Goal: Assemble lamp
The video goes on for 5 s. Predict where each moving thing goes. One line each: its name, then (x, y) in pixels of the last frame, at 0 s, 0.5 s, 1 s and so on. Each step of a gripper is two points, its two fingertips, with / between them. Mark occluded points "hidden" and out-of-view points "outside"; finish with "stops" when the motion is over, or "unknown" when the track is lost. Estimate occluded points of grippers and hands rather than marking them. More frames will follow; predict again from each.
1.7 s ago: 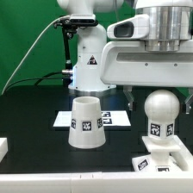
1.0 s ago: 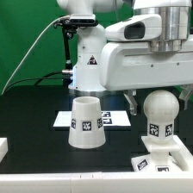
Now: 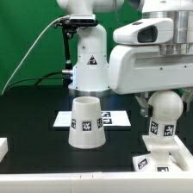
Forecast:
white lamp bulb: (164, 115) (162, 116) (161, 117) (163, 117) (163, 117) (163, 117) (163, 117) (163, 118) (163, 118) (160, 116) (161, 117)
gripper: (151, 115)/(179, 111) (149, 114)/(183, 116) (149, 115)/(172, 119) (145, 111)/(185, 112) (143, 112)/(185, 110) (154, 113)/(181, 108) (155, 114)/(174, 106) (154, 114)/(174, 109) (150, 112)/(182, 113) (143, 109)/(178, 112) (145, 109)/(171, 115)

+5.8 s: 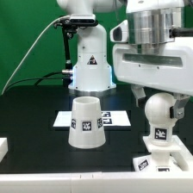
white lamp bulb: (162, 117) (163, 118) (163, 118) (163, 118) (163, 118) (163, 117) (162, 117) (160, 116) (162, 116) (169, 116) (176, 116)
white lamp base: (161, 160) (161, 160) (161, 160) (161, 160) (161, 160) (161, 160) (160, 160) (157, 158) (158, 159) (161, 157) (164, 156)
gripper: (145, 108)/(175, 115) (143, 110)/(182, 113) (147, 113)/(189, 109) (147, 115)/(179, 109) (147, 115)/(172, 107) (161, 119)/(177, 110) (160, 118)/(177, 111) (150, 117)/(180, 114) (146, 115)/(180, 115) (147, 114)/(177, 119) (157, 115)/(174, 121)

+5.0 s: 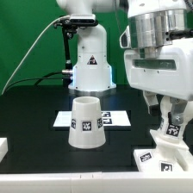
white lamp bulb: (176, 116) (171, 117) (165, 117) (162, 117) stops
white lamp base: (164, 156) (163, 158) (161, 160) stops
white conical lamp shade: (87, 123) (87, 123) (87, 123) (87, 123) (87, 123) (87, 123) (87, 123) (87, 123) (89, 125) (99, 119) (112, 103)
gripper: (157, 115)/(174, 121) (156, 114)/(178, 123) (133, 99)/(158, 103) (128, 94)/(153, 97) (103, 92)/(120, 97) (102, 94)/(119, 99) (92, 97)/(107, 103) (90, 106)/(103, 113) (94, 108)/(99, 111) (96, 109)/(97, 109) (124, 73)/(126, 73)

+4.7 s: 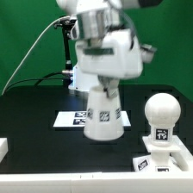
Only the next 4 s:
white conical lamp shade: (104, 114) (117, 95) (126, 82) (135, 69) (145, 69) (157, 89) (168, 105) (159, 122) (159, 122)
gripper: (111, 95)/(112, 95) (124, 74)/(126, 74) (133, 49)/(134, 49) (136, 40)/(137, 39) (158, 33)/(160, 33) (166, 59)/(168, 59) (181, 78)/(183, 78) (170, 80)/outside (150, 68)/(181, 63)

